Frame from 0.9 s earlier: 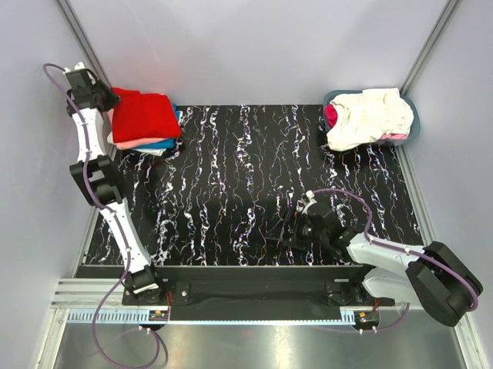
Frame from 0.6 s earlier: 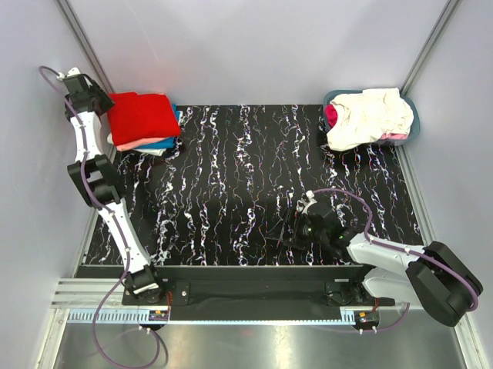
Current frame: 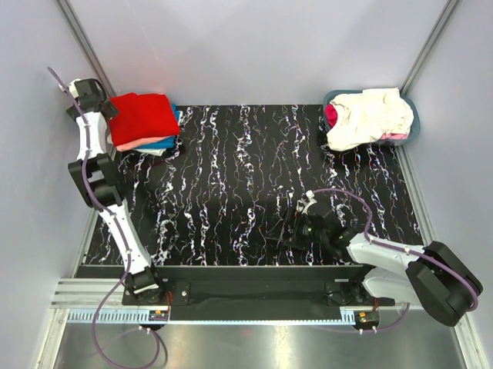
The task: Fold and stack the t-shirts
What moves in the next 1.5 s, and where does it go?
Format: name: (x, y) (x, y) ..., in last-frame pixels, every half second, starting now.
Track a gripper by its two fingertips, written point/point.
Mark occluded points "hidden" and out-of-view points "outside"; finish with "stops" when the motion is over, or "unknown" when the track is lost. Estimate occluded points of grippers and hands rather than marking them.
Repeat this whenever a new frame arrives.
robot's left gripper: (91, 128)/(108, 115) (85, 129)/(105, 108) (124, 177)/(148, 163) (144, 199)/(167, 189)

